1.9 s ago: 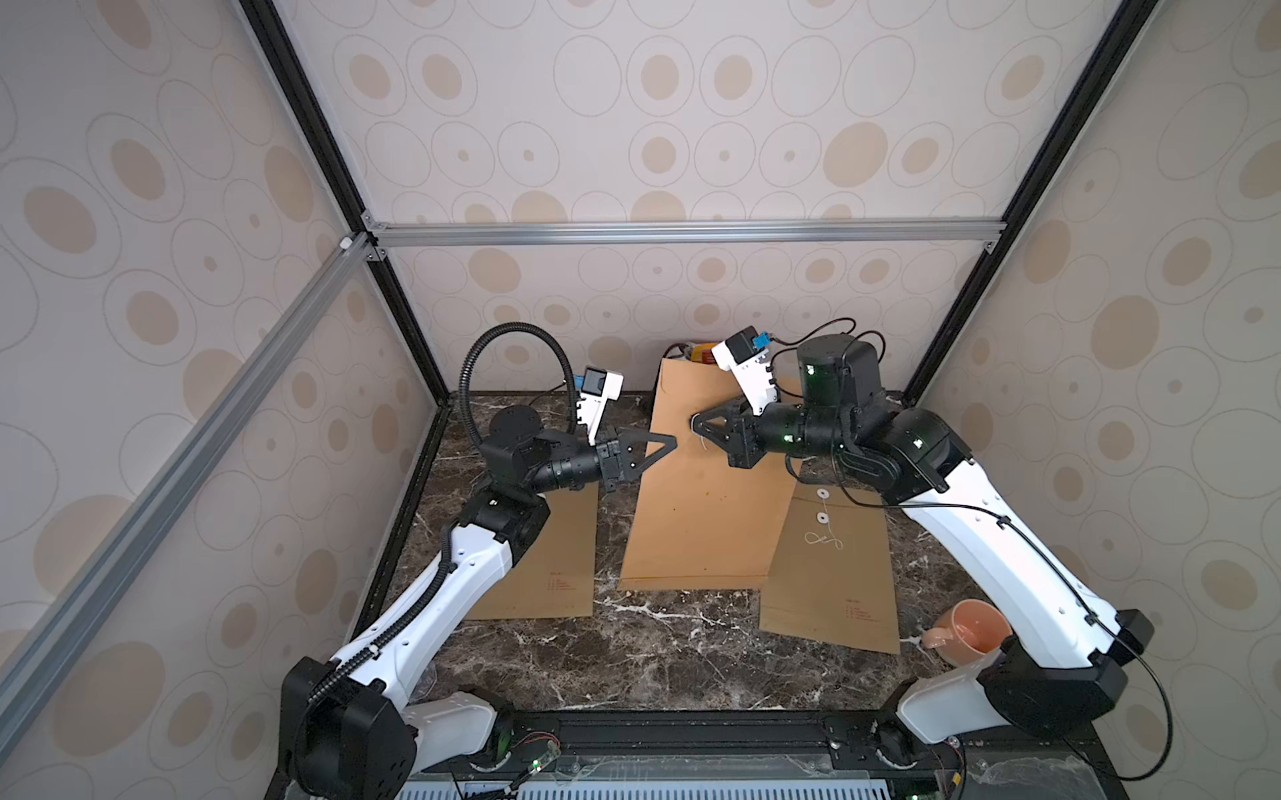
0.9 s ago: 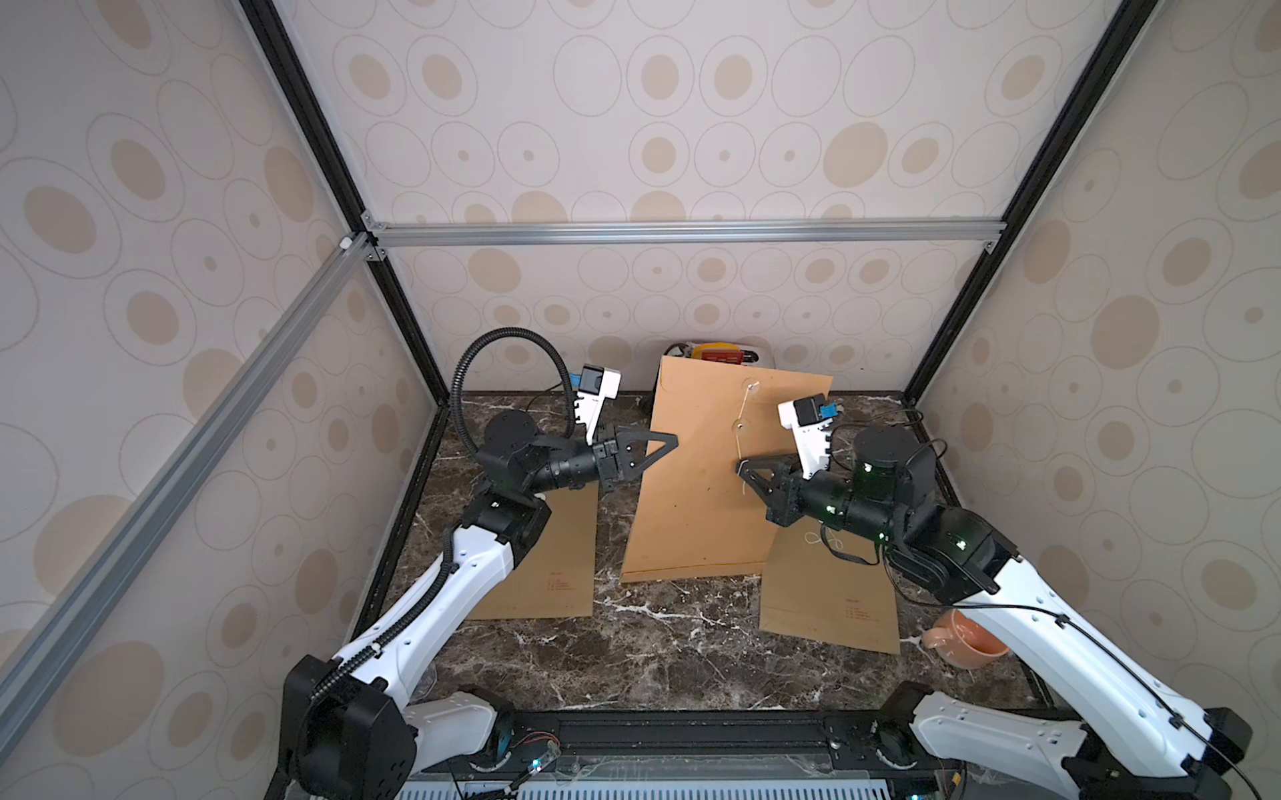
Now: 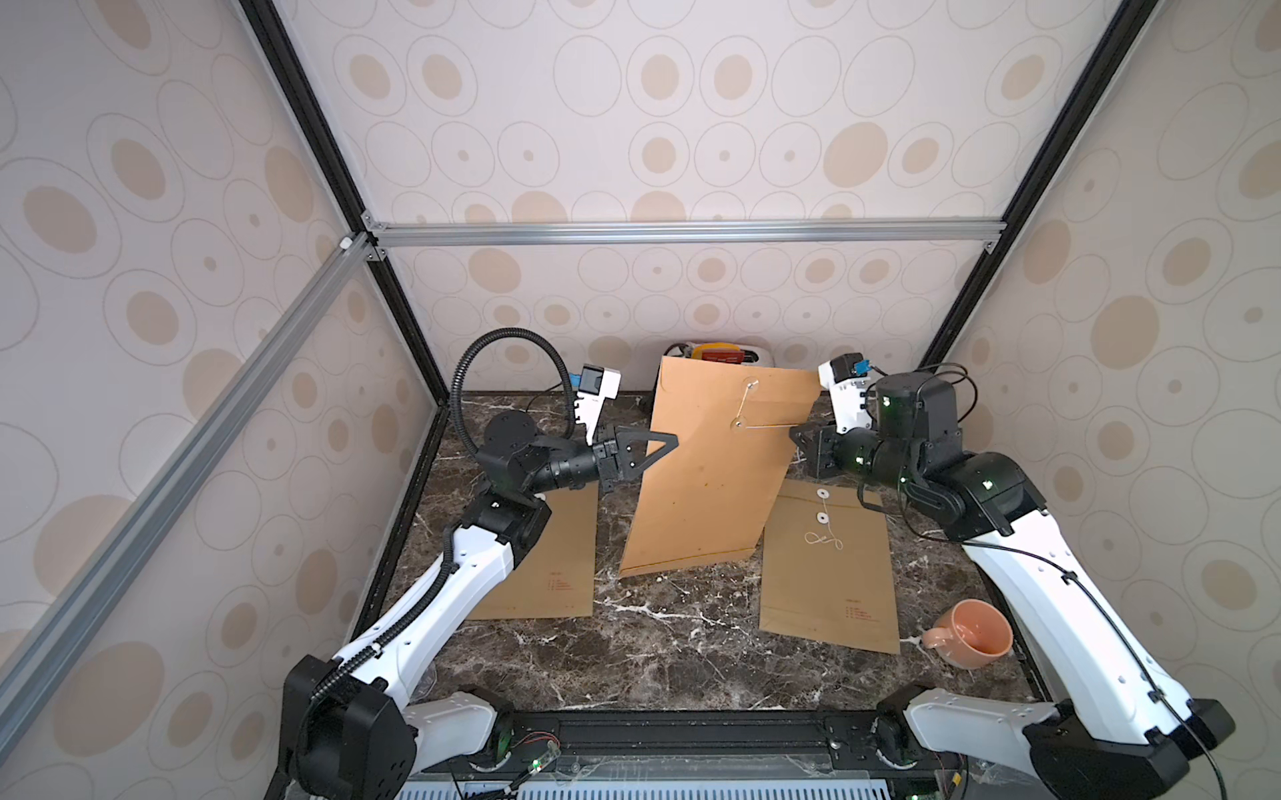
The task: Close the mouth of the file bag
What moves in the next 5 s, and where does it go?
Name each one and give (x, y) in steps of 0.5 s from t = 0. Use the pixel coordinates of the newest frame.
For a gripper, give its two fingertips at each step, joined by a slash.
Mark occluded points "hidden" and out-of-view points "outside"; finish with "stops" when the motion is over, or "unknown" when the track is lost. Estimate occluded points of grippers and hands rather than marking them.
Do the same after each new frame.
robot's right gripper: (793, 432)/(794, 432) (782, 426)/(783, 425) (766, 392)/(767, 392) (740, 397)/(741, 397) (739, 402)/(740, 401) (711, 406)/(711, 406) (751, 389)/(751, 389) (725, 399)/(725, 399) (731, 401)/(732, 401) (740, 387)/(741, 387) (729, 393)/(730, 392)

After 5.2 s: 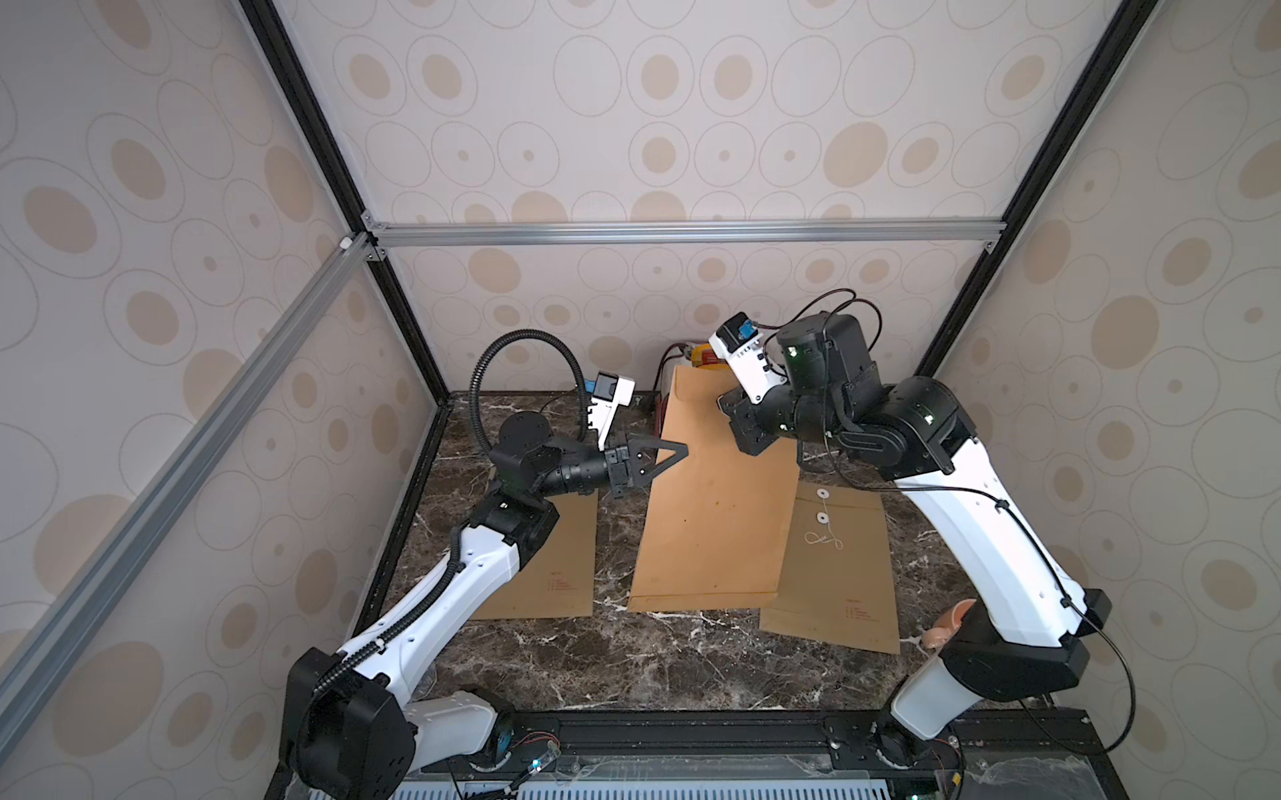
brown paper file bag: (719, 488) (719, 492) (721, 485) (726, 486) (737, 498) (743, 506) stops
robot's left gripper: (686, 450)/(687, 451) (687, 450)/(688, 451) (688, 450)/(688, 451) (697, 453)/(697, 454) (703, 455)/(703, 456) (711, 462)/(711, 463) (713, 459)/(713, 460) (713, 461)/(713, 462) (712, 466)/(712, 467) stops
robot's right gripper: (722, 402)/(722, 402) (715, 424)/(716, 424) (724, 426)/(725, 425) (766, 399)/(767, 399) (770, 389)/(771, 388) (758, 404)/(758, 403) (751, 411)/(752, 410) (744, 431)/(745, 431) (760, 446)/(760, 445) (774, 461)/(775, 460) (783, 438)/(783, 438)

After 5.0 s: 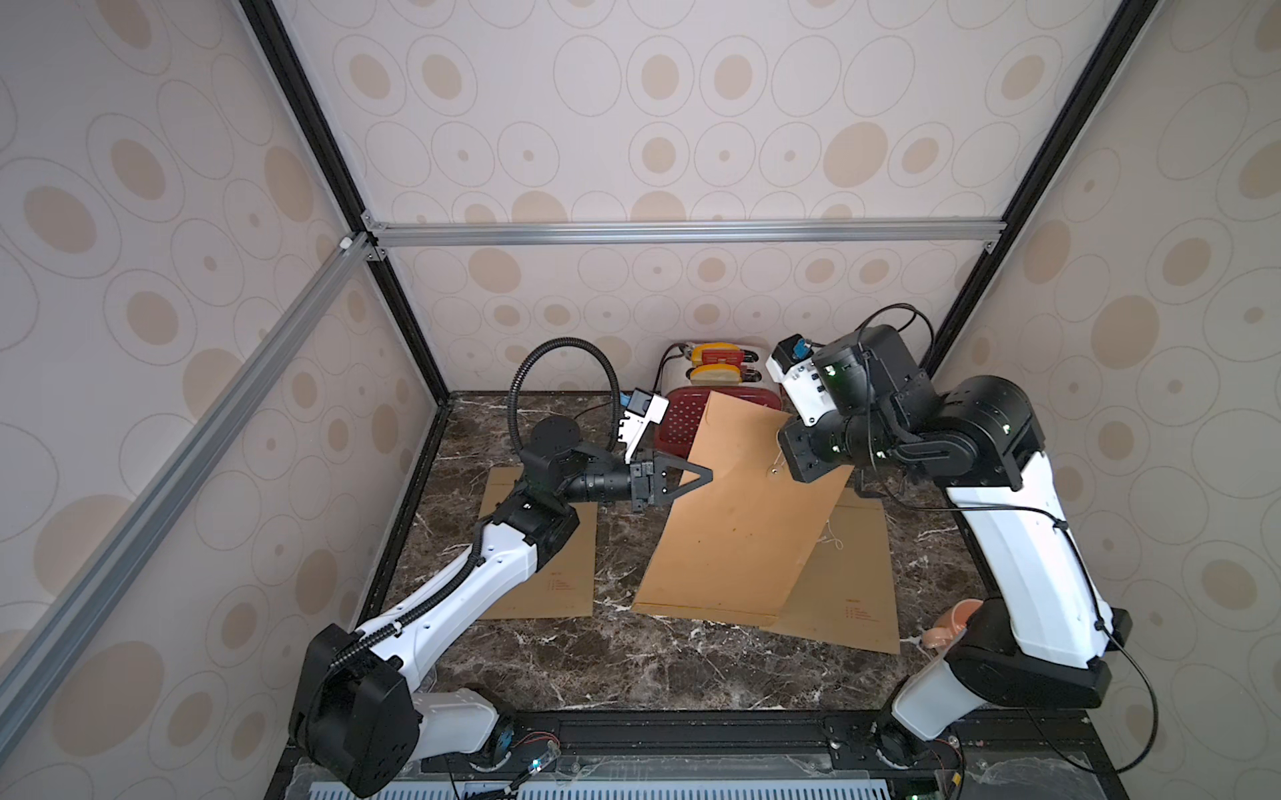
brown paper file bag: (743, 506) (741, 518) (736, 517) (732, 513) (741, 510) (729, 518) (727, 518) (733, 518) (742, 538) stops
robot's left gripper: (711, 475)/(711, 476) (710, 475)/(711, 476) (710, 472)/(711, 473) (712, 465)/(712, 466) (710, 476)/(711, 477) (706, 483)/(707, 484) (710, 490)/(711, 491) (712, 491)/(712, 493) (723, 494)/(723, 495) (729, 510)/(729, 512) (728, 510)/(728, 511)
robot's right gripper: (783, 438)/(783, 438) (747, 433)/(747, 433) (744, 444)/(745, 443) (729, 434)/(730, 434) (789, 436)/(790, 436) (794, 479)/(794, 479) (771, 488)/(772, 488) (750, 469)/(751, 468) (767, 459)/(767, 459) (757, 472)/(758, 472) (757, 486)/(757, 486)

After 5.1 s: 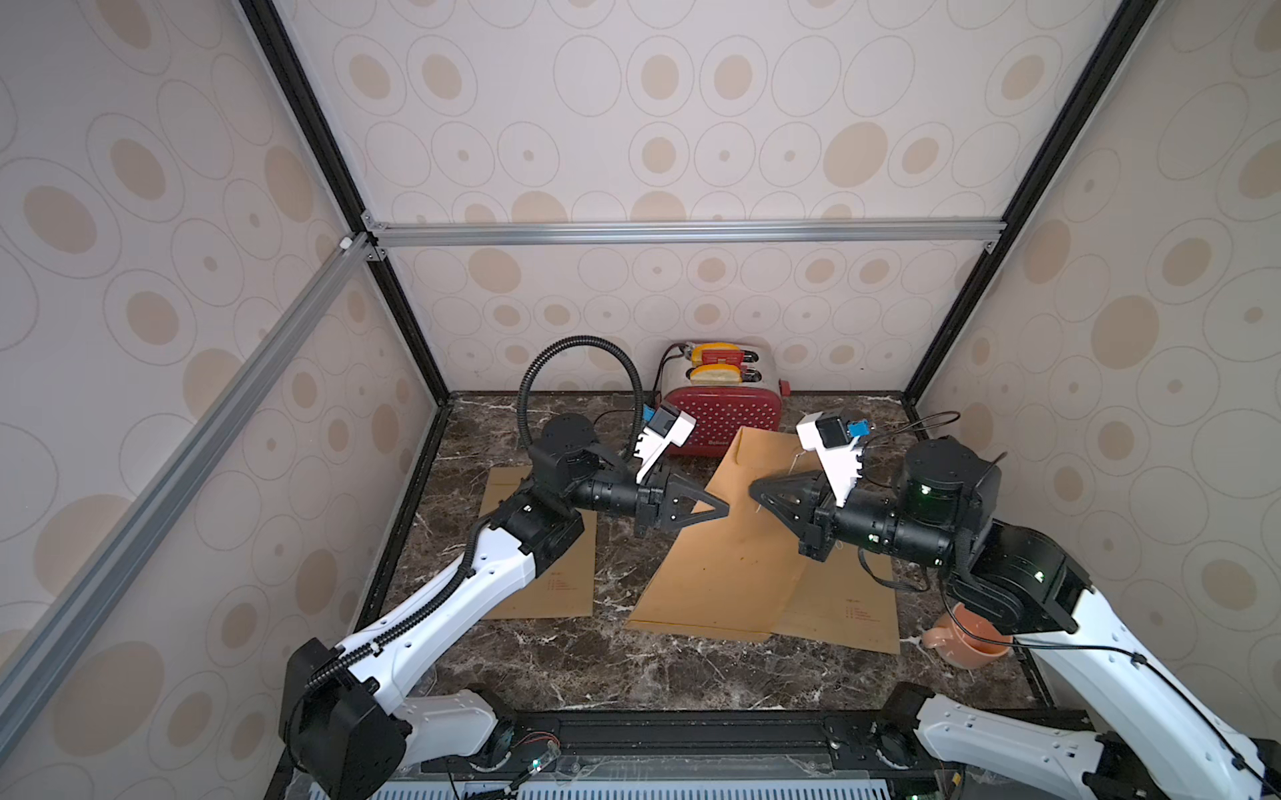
robot's right gripper: (753, 489)/(753, 489) (768, 503)/(768, 503) (779, 510)/(779, 510) (777, 515)/(778, 515) (800, 494)/(800, 493) (797, 470)/(797, 470) (781, 473)/(782, 473) (769, 477)/(769, 476) (759, 486)/(759, 485) (760, 500)/(760, 500) (775, 501)/(775, 501)

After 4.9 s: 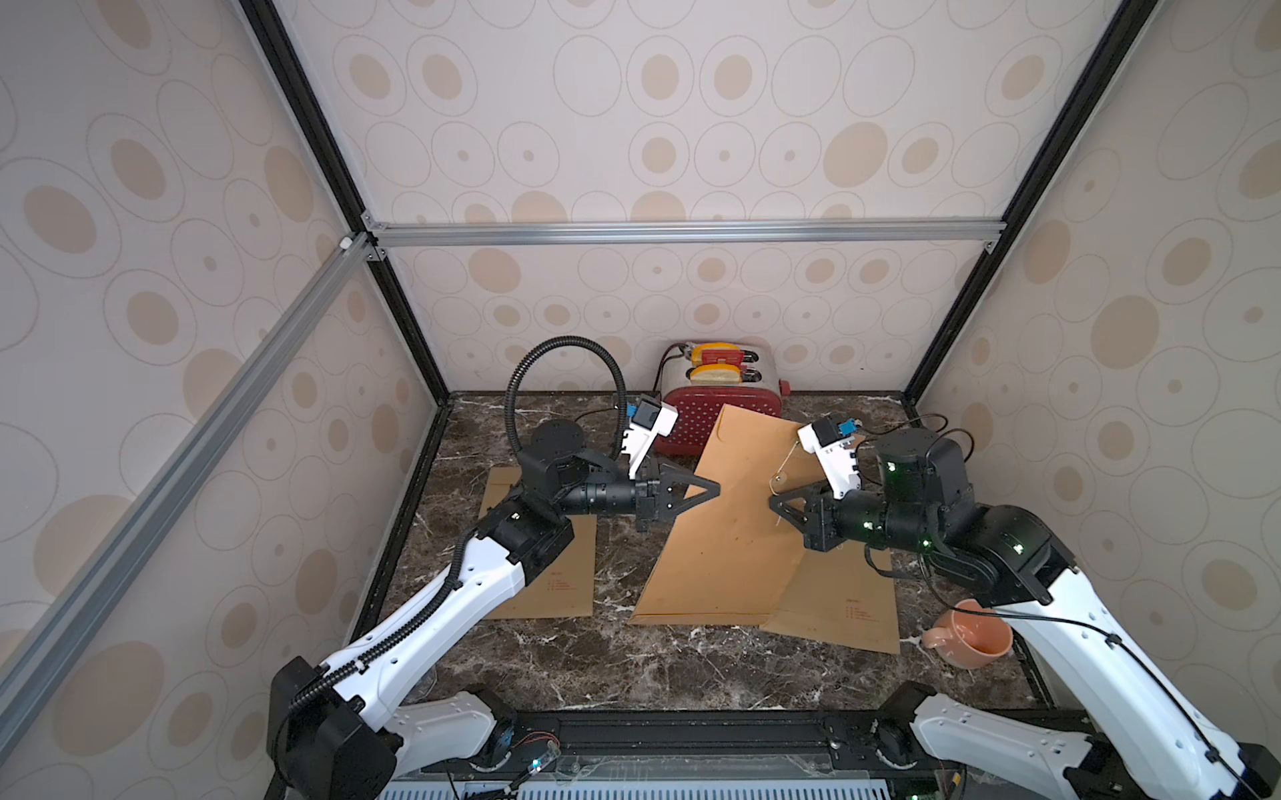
robot's left gripper: (716, 487)/(717, 489) (717, 487)/(717, 488) (717, 489)/(717, 490) (717, 488)/(717, 489) (715, 489)/(715, 490) (705, 476)/(706, 477) (705, 470)/(705, 471) (705, 470)/(705, 471) (703, 469)/(704, 470) (702, 470)/(703, 471) (686, 465)/(705, 481)
robot's right gripper: (772, 502)/(772, 501) (776, 503)/(776, 503) (769, 511)/(770, 510) (776, 517)/(782, 515) (810, 522)/(823, 518) (823, 506)/(833, 505) (814, 487)/(817, 484) (813, 493)/(815, 487) (815, 497)/(817, 490) (819, 504)/(820, 497) (815, 505)/(815, 505)

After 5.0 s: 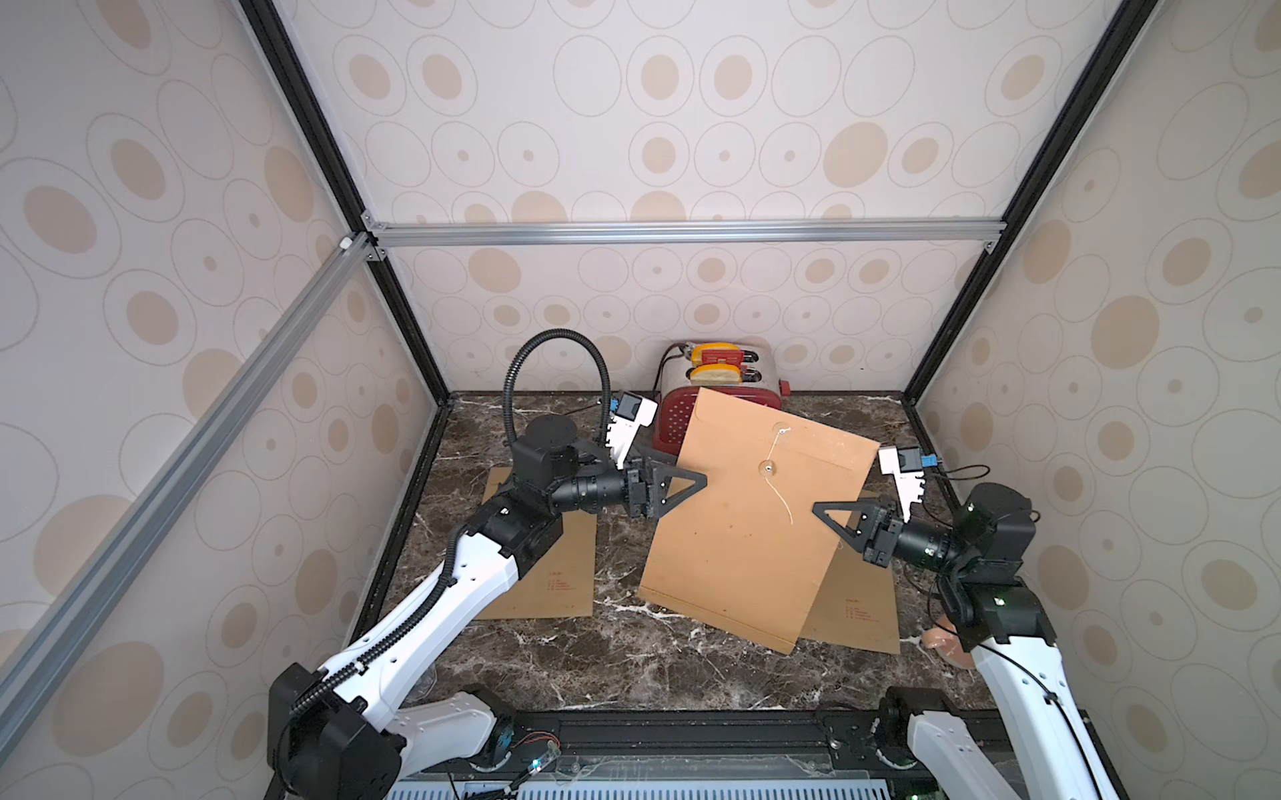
brown paper file bag: (757, 520) (755, 540) (739, 577) (716, 579) (695, 557) (682, 549) stops
robot's left gripper: (687, 465)/(705, 481) (656, 479)/(688, 489) (623, 510)/(665, 519) (619, 529)/(662, 532) (615, 530)/(657, 530) (611, 529)/(653, 526) (608, 525)/(649, 520) (604, 520)/(642, 510) (614, 514)/(648, 506) (631, 467)/(661, 458) (664, 481)/(695, 463)
robot's right gripper: (815, 505)/(816, 505) (809, 515)/(809, 515) (787, 550)/(787, 550) (759, 542)/(759, 542) (738, 526)/(739, 527) (720, 516)/(724, 517) (725, 520)/(737, 522) (746, 511)/(765, 514) (773, 528)/(802, 531) (784, 584)/(812, 588) (786, 591)/(811, 597)

